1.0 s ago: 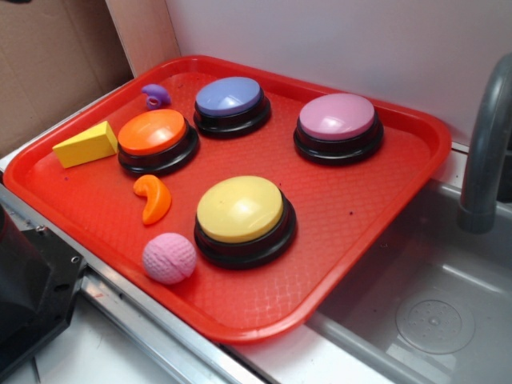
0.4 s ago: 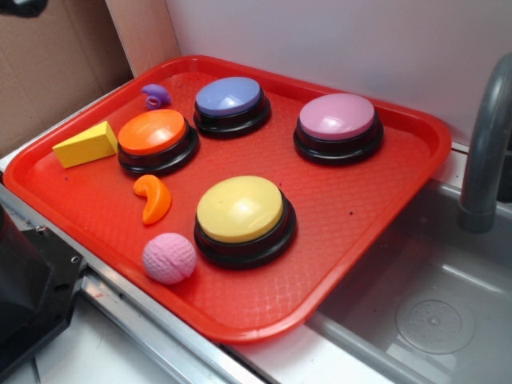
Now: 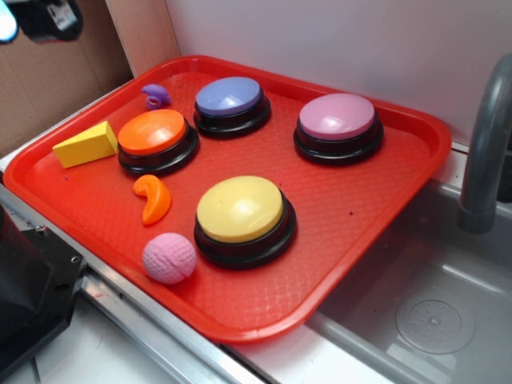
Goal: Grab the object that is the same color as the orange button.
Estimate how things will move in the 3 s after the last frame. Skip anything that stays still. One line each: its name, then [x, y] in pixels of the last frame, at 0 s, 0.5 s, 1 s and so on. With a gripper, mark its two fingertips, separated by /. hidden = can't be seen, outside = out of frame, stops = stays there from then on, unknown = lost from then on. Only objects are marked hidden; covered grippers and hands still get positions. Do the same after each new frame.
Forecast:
robot's right gripper: [17, 41]/[67, 37] [48, 100]/[116, 80] [97, 159]/[161, 135] [120, 195]/[179, 170] [135, 216]/[193, 193] [153, 212]/[188, 196] [144, 208]/[174, 194]

